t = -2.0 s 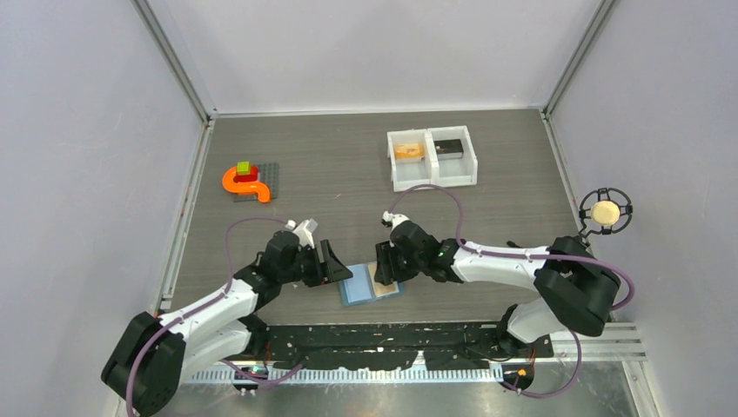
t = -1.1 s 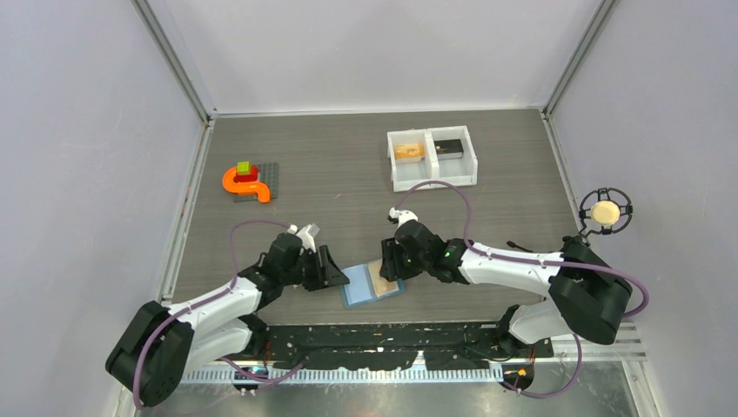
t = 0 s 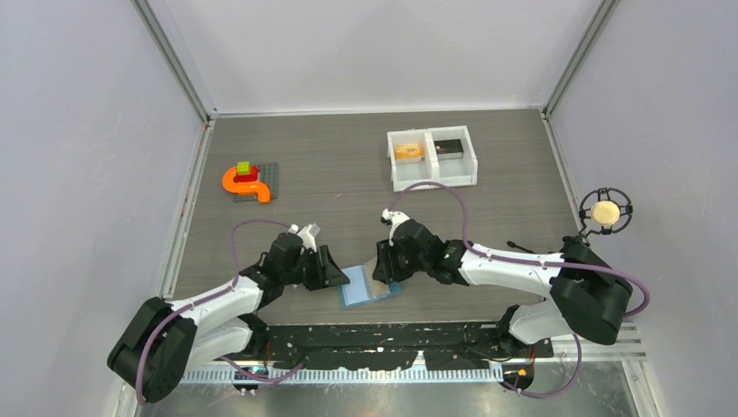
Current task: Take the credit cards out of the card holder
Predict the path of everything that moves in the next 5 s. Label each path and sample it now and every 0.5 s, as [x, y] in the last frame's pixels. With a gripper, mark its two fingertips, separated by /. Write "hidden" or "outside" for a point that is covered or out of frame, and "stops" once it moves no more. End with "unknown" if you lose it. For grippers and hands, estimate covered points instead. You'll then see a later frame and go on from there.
orange credit card: [376, 278] [370, 280] [360, 283] [360, 283] [360, 283] [361, 283] [362, 282] [372, 273] [379, 257] [370, 254] [359, 264]
robot's left gripper: [340, 281]/[348, 279] [340, 281]/[349, 279] [336, 279]/[345, 277] [339, 276]/[344, 275] [349, 278]/[350, 277] [349, 279]/[350, 279] [349, 279]/[350, 279] [348, 279]/[350, 279] [341, 265]/[354, 261] [339, 262]/[352, 250] [344, 259]/[352, 249]
robot's right gripper: [374, 277]/[383, 273] [362, 280]/[372, 275] [373, 278]/[384, 273] [365, 272]/[372, 268] [364, 279]/[373, 276] [365, 278]/[372, 276] [368, 276]/[368, 276] [379, 268]/[380, 268] [387, 250]/[388, 250] [377, 259]/[377, 258] [361, 268]/[361, 267]

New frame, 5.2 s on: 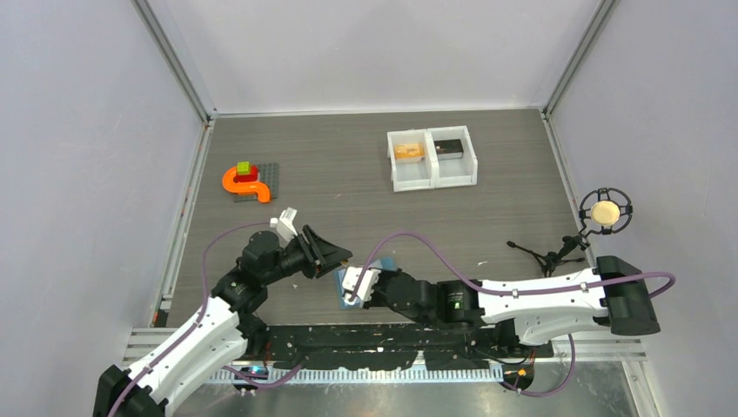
orange credit card: [355, 267] [357, 265] [359, 274] [362, 286] [360, 292] [364, 267] [367, 250] [370, 238] [369, 240] [367, 243] [364, 256]
robot's left gripper: [346, 258]/[350, 252] [348, 254]/[349, 253] [352, 259]/[352, 259] [358, 268]/[358, 268] [358, 271]/[359, 271] [345, 253]/[353, 257] [349, 247]/[355, 248] [357, 243]/[358, 243] [357, 245]/[358, 245] [359, 245]/[359, 245] [355, 260]/[355, 260]
robot's right gripper: [359, 271]/[360, 270] [358, 282]/[362, 268] [369, 268]/[377, 253] [364, 284]/[367, 269] [362, 286]/[362, 285] [366, 269]/[366, 268] [373, 240]/[373, 240] [376, 237]/[376, 237] [375, 240]/[375, 240] [373, 242]/[373, 242] [373, 253]/[376, 247]

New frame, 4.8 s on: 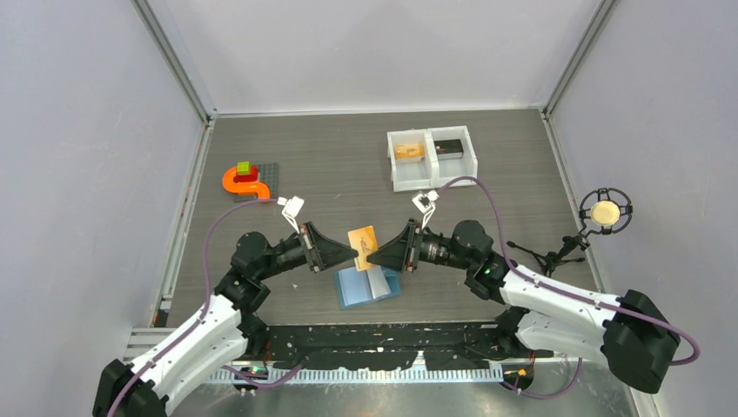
orange credit card: [364, 248] [362, 275] [362, 281] [363, 282] [364, 283] [365, 282] [374, 249] [383, 216] [406, 154] [407, 144] [407, 146]
robot's left gripper: [356, 251]/[357, 251] [354, 275]/[354, 275] [354, 280]/[354, 281] [355, 281]/[356, 281] [356, 282]/[356, 282] [356, 283]/[356, 283] [356, 282]/[356, 282] [344, 260]/[358, 270] [309, 245]/[338, 251] [299, 242]/[330, 246] [299, 242]/[330, 247]
robot's right gripper: [368, 256]/[371, 253] [375, 246]/[376, 239] [367, 264]/[368, 259] [364, 269]/[365, 263] [362, 266]/[363, 257] [362, 268]/[363, 262] [363, 269]/[364, 266] [376, 227]/[376, 227] [414, 142]/[414, 142] [412, 133]/[412, 133] [408, 134]/[410, 135]

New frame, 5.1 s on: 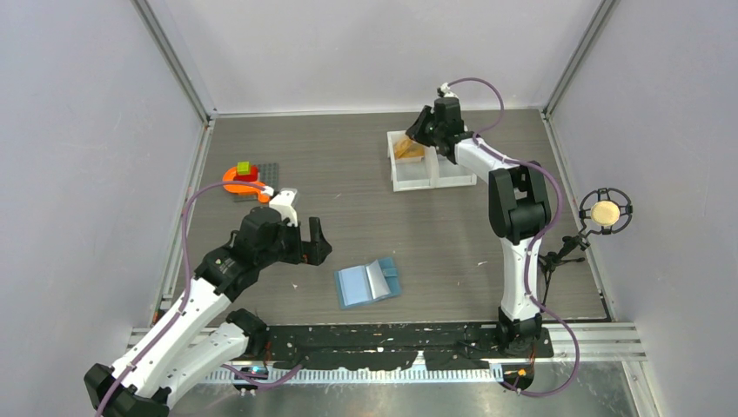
robot's left gripper: [299, 242]/[330, 247] [300, 248]/[331, 250] [297, 263]/[328, 261] [283, 256]/[316, 254] [263, 251]/[299, 250] [257, 251]/[293, 248] [256, 251]/[292, 248] [260, 253]/[295, 249] [287, 273]/[315, 269] [309, 286]/[329, 281] [318, 286]/[337, 280]
robot's right gripper: [407, 133]/[411, 135] [413, 129]/[422, 131] [408, 156]/[418, 157] [377, 243]/[392, 240] [361, 267]/[378, 261] [335, 276]/[355, 267] [343, 286]/[366, 275] [347, 284]/[361, 277] [356, 281]/[364, 278] [360, 276]/[363, 276] [355, 273]/[357, 273]

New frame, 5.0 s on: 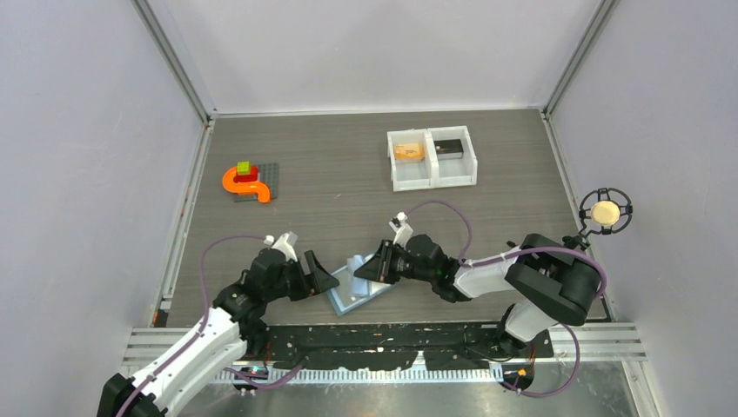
blue card holder: [359, 283] [357, 281] [358, 281] [355, 287] [347, 291] [345, 293] [345, 294] [348, 294] [354, 295] [359, 296] [362, 294]
robot's left gripper: [318, 286]/[337, 280] [324, 282]/[341, 275] [336, 272]/[337, 271] [333, 281]/[333, 280] [326, 281]/[327, 280] [323, 281]/[324, 280] [325, 281]/[326, 281] [328, 281]/[329, 281] [335, 282]/[336, 281] stops
robot's right gripper: [355, 273]/[357, 273] [353, 270]/[354, 271] [356, 269]/[359, 270] [362, 254]/[373, 254] [344, 277]/[354, 274] [327, 274]/[344, 268] [322, 276]/[342, 269] [365, 270]/[379, 265] [355, 267]/[363, 263] [349, 281]/[356, 277] [352, 288]/[361, 285]

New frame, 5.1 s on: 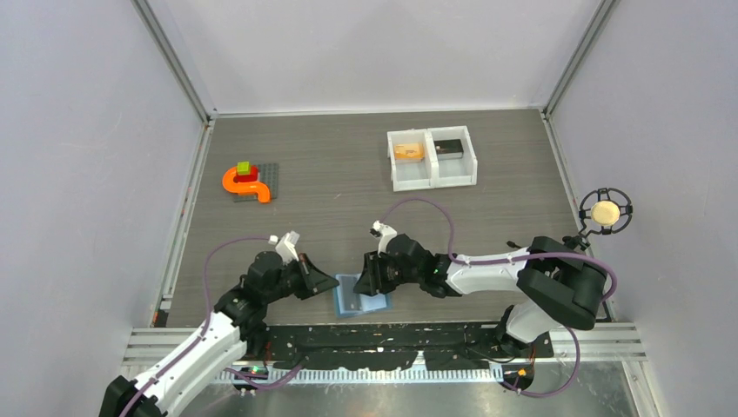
robot's left gripper: [336, 281]/[337, 281] [337, 279]/[337, 279] [338, 279]/[338, 279] [338, 278]/[338, 278] [336, 280]/[337, 280] [333, 281]/[334, 281] [322, 276]/[331, 273] [331, 278]/[340, 274] [337, 281]/[346, 277] [341, 281]/[350, 278] [351, 282]/[355, 280]
robot's right gripper: [355, 289]/[363, 286] [348, 291]/[364, 285] [341, 297]/[357, 290] [347, 293]/[357, 289] [355, 288]/[365, 283] [367, 284]/[374, 282] [374, 279]/[379, 277] [366, 283]/[371, 281] stops

